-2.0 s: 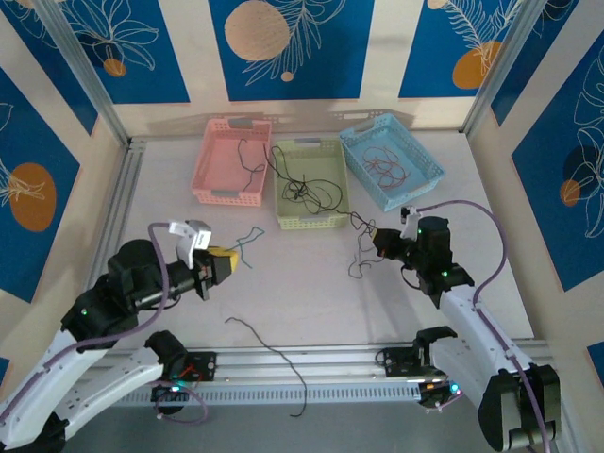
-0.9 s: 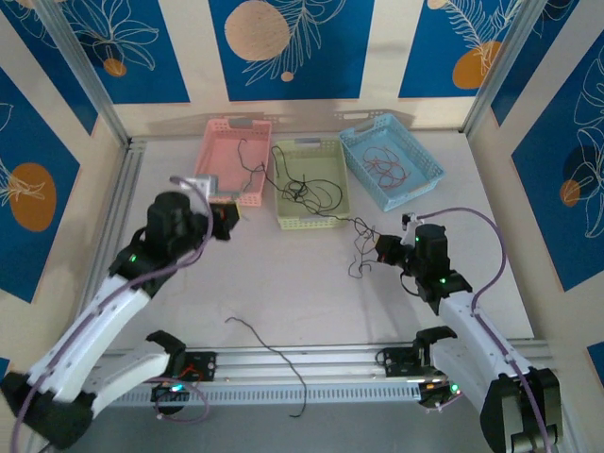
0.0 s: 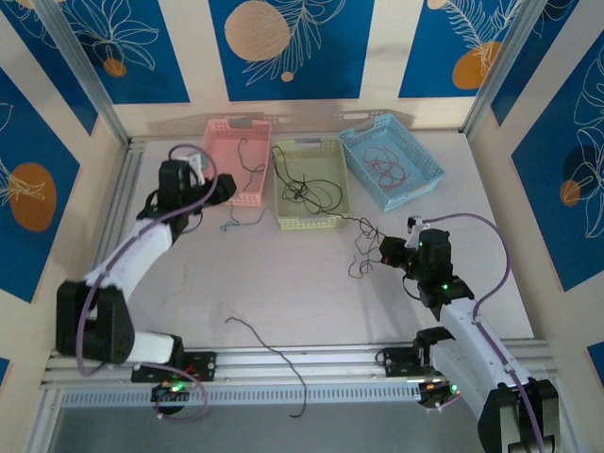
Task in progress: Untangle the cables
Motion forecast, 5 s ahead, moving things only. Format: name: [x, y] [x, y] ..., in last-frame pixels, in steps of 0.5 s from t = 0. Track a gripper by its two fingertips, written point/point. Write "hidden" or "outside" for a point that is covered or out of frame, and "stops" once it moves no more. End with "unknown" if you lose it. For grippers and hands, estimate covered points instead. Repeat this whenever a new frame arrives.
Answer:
green cable: [239, 217] [240, 217] [240, 217] [240, 216] [240, 216] [240, 215] [237, 215] [234, 208] [230, 176] [227, 167] [232, 172]
robot's left gripper: [217, 185]/[233, 180] [214, 240]/[233, 233] [222, 226]/[236, 221] [230, 221]/[231, 220] [223, 223]/[224, 223] [225, 234]/[239, 230] [234, 230]/[234, 230] [229, 249]/[229, 249] [228, 178]/[229, 178] [218, 168]/[233, 164] [217, 198]/[237, 196]

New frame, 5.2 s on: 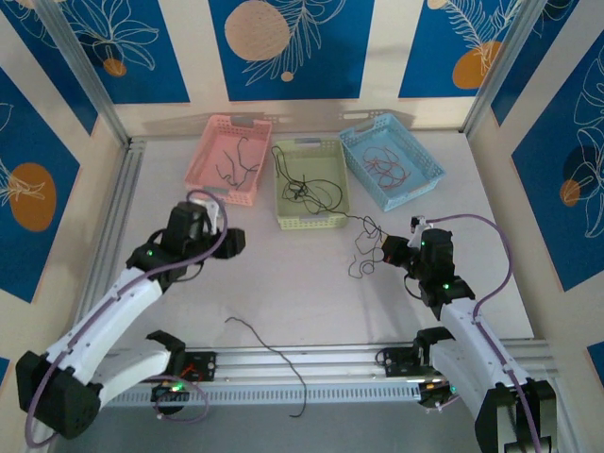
short black cable: [277, 361] [277, 361] [277, 361] [277, 361] [251, 371] [264, 340] [276, 236] [291, 173] [301, 170] [317, 181] [320, 184]
robot's left gripper: [223, 235]/[242, 236] [237, 298]/[254, 300] [235, 321]/[252, 323] [243, 328]/[261, 330] [249, 328]/[250, 328] [267, 290]/[268, 290] [270, 191]/[271, 191] [280, 131]/[281, 131] [295, 131]/[296, 131] [315, 149]/[333, 154] [275, 138]/[297, 141]

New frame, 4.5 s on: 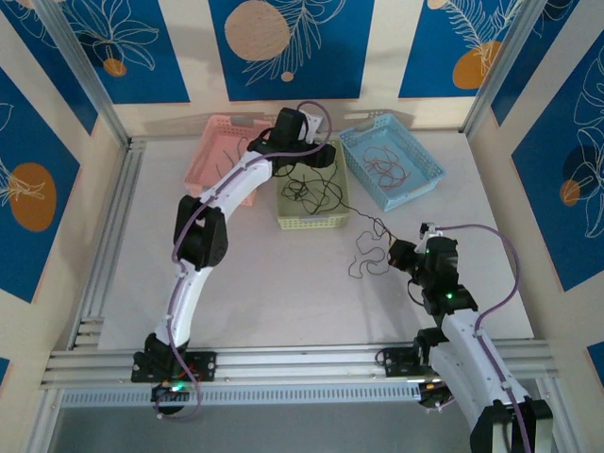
long black cable: [346, 204] [346, 204] [337, 206] [318, 192] [304, 185] [296, 186] [280, 182] [267, 196] [265, 199] [224, 212] [209, 223]
thin black cable: [371, 256] [371, 256] [365, 256] [350, 255] [339, 254] [339, 254] [333, 255] [321, 271] [327, 273] [361, 241] [362, 255]
robot's left gripper: [315, 149]/[332, 154] [267, 140]/[289, 143] [226, 224]/[244, 227] [277, 240]/[293, 246] [303, 207]/[323, 216] [313, 201]/[314, 202] [298, 194]/[299, 195] [288, 210]/[289, 210] [289, 216]/[290, 216] [244, 225]/[245, 226] [233, 237]/[234, 237]
robot's right gripper: [395, 242]/[395, 243] [394, 243]/[394, 243] [381, 244]/[381, 244] [348, 241]/[348, 242] [332, 243]/[333, 243] [332, 239]/[333, 241] [339, 243]/[354, 233] [317, 265]/[330, 243] [305, 244]/[306, 242] [380, 216]/[381, 216] [371, 250]/[375, 251]

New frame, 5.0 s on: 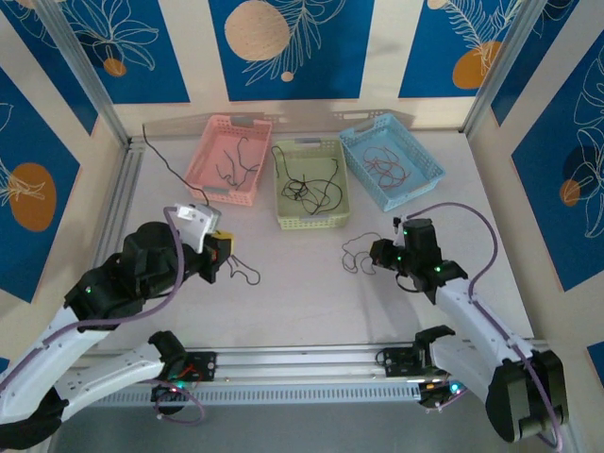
long black cable: [209, 223] [211, 227] [211, 231] [210, 236] [210, 239] [210, 241] [209, 241] [207, 242] [206, 242] [206, 242] [212, 240]
thin black cable: [361, 255] [367, 258] [370, 259] [372, 260] [370, 260] [362, 261] [352, 259] [340, 251] [309, 159] [294, 154] [300, 184]
robot's left gripper: [233, 236]/[234, 237] [233, 242]/[233, 242] [232, 244]/[233, 245] [232, 250]/[233, 250] [232, 256]/[233, 256] stops
robot's right gripper: [372, 248]/[374, 248] [360, 253]/[382, 258] [368, 253]/[392, 258] [382, 249]/[408, 257] [389, 246]/[413, 258] [357, 255]/[382, 261] [360, 261]/[368, 261] [351, 237]/[351, 237] [327, 137]/[327, 137] [306, 128]/[306, 128] [297, 162]/[315, 164]

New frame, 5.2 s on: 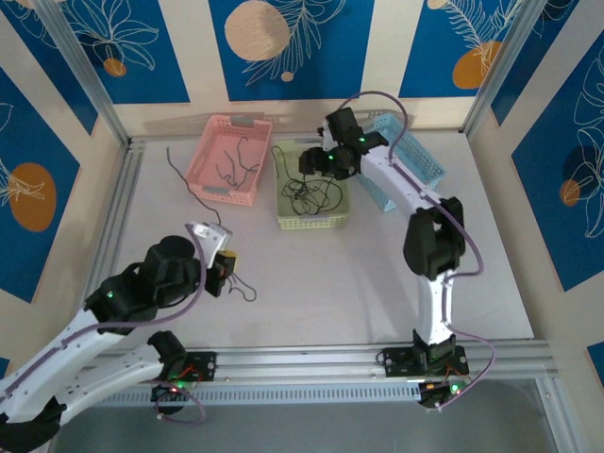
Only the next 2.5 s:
long black cable: [214, 240] [272, 170] [300, 168] [305, 172] [307, 174] [308, 177]
robot's left gripper: [235, 255]/[236, 255] [284, 187]/[285, 187] [300, 162]/[317, 164] [233, 187]/[264, 194] [176, 236]/[212, 238] [173, 233]/[207, 233]
robot's right gripper: [304, 168]/[323, 170] [353, 226]/[373, 227] [359, 238]/[380, 238] [374, 232]/[396, 235] [401, 225]/[422, 230] [397, 222]/[417, 224]

